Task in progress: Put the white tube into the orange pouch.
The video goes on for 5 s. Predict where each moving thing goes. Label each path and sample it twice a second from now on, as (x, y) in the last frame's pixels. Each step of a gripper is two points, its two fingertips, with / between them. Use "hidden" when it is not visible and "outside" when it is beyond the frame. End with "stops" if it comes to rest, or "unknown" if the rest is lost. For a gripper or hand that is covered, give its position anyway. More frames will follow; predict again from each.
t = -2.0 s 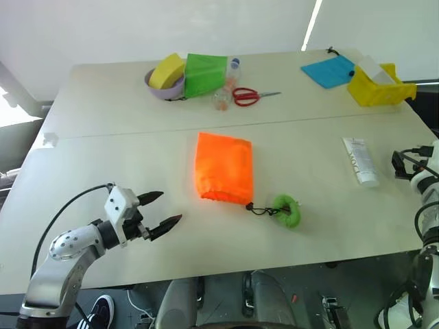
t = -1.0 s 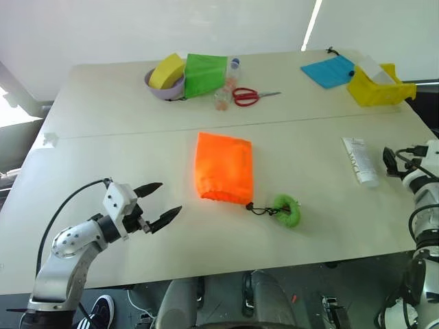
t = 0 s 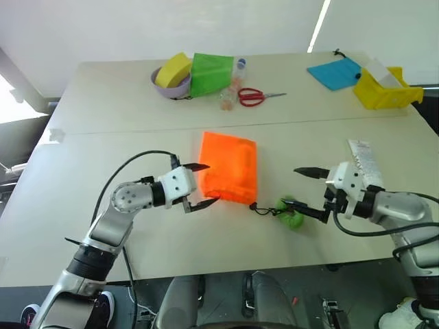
orange drawstring pouch: (225, 168) (225, 168) (224, 167) (223, 171) (221, 175) stops
white tube: (361, 162) (361, 162) (361, 162) (361, 162) (361, 162) (361, 162) (361, 162) (361, 162) (356, 159) (326, 175) (271, 223)
left gripper: (211, 167)/(220, 198) (216, 167)/(220, 189) (211, 176)/(213, 185) (208, 187)/(212, 192) (206, 197)/(212, 202) (214, 189)/(218, 195) (215, 192)/(220, 197) (215, 193)/(221, 198) (213, 194)/(219, 199) (213, 191)/(218, 197) (213, 186)/(216, 193)
right gripper: (293, 171)/(281, 199) (294, 171)/(281, 202) (288, 170)/(276, 200) (279, 177)/(270, 209) (274, 184)/(268, 217) (330, 149)/(309, 167) (377, 166)/(355, 170) (377, 164)/(353, 171) (370, 162)/(346, 171) (343, 179)/(324, 190) (289, 221)/(279, 245)

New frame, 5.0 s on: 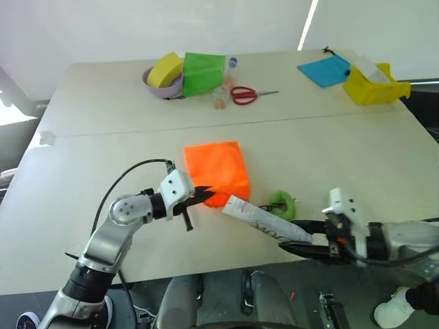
orange drawstring pouch: (218, 173) (219, 172) (217, 173) (216, 171) (214, 170) (207, 167) (203, 167) (203, 168) (205, 171) stops
white tube: (271, 223) (253, 213) (238, 204) (225, 194) (220, 187) hidden hidden hidden hidden (209, 182) (209, 183)
green fuzzy ring: (283, 207) (282, 206) hidden (284, 204) (279, 201) (268, 197) hidden hidden (256, 197) stops
left gripper: (213, 186)/(216, 193) (215, 187)/(220, 194) (214, 193)/(222, 198) (214, 193)/(221, 198) (213, 193)/(220, 198) (211, 192)/(218, 197) (209, 191)/(218, 196) (213, 194)/(221, 199) (220, 199)/(227, 205) (212, 197)/(219, 203) (210, 200)/(219, 205)
right gripper: (289, 221)/(279, 245) (268, 212)/(259, 232) (250, 201)/(237, 217) (239, 192)/(225, 205) (232, 186)/(219, 198) (222, 179)/(209, 191) (215, 177)/(205, 188) (219, 175)/(208, 191) (226, 174)/(214, 196) (239, 175)/(226, 200) (270, 168)/(253, 185)

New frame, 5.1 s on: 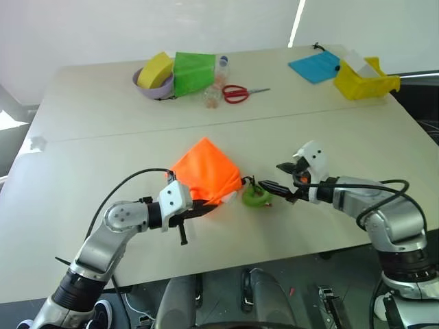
orange drawstring pouch: (205, 173) (205, 173) (205, 173) (206, 178) (207, 183) stops
green fuzzy ring: (257, 196) (257, 197) (260, 199) (274, 207) (288, 214) (294, 215) (289, 210) stops
left gripper: (210, 200)/(219, 205) (208, 200)/(217, 205) (205, 199)/(214, 204) (205, 207)/(213, 212) (205, 214)/(212, 220) (205, 211)/(213, 219) (217, 178)/(224, 202) (237, 180)/(242, 202) (244, 186)/(250, 205) (249, 192)/(255, 208) (249, 199)/(252, 204)
right gripper: (276, 167)/(258, 182) (273, 172)/(257, 188) (268, 178)/(254, 198) (279, 189)/(269, 204) (290, 200)/(284, 210) (294, 204)/(291, 211) (290, 198)/(287, 204) stops

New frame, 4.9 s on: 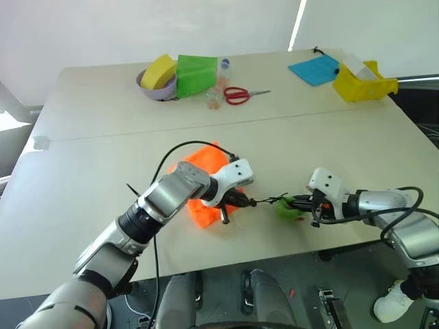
left gripper: (248, 199)/(251, 204) (250, 197)/(256, 206) (250, 196)/(258, 208) (250, 196)/(257, 208) (250, 196)/(253, 203) (246, 185)/(257, 203) (248, 180)/(257, 197) (249, 179)/(257, 197) (250, 181)/(258, 199) (251, 183)/(257, 197) (251, 185)/(256, 195)

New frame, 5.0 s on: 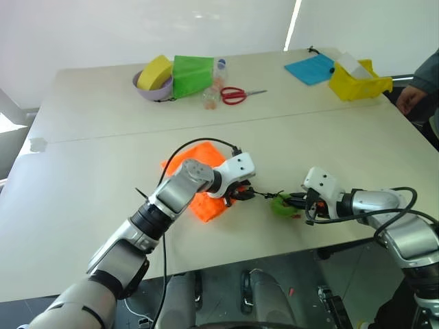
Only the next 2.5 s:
green fuzzy ring: (285, 205) (293, 191) (300, 177) (297, 178) (290, 181) (284, 184)
left gripper: (251, 185)/(256, 195) (247, 190)/(251, 197) (244, 194)/(246, 199) (238, 184)/(242, 196) (235, 171)/(241, 192) (231, 158)/(241, 187)
right gripper: (286, 194)/(283, 200) (296, 181)/(292, 187) (305, 168)/(302, 173) (303, 163)/(296, 174) (298, 161)/(288, 178) (294, 159)/(279, 182)

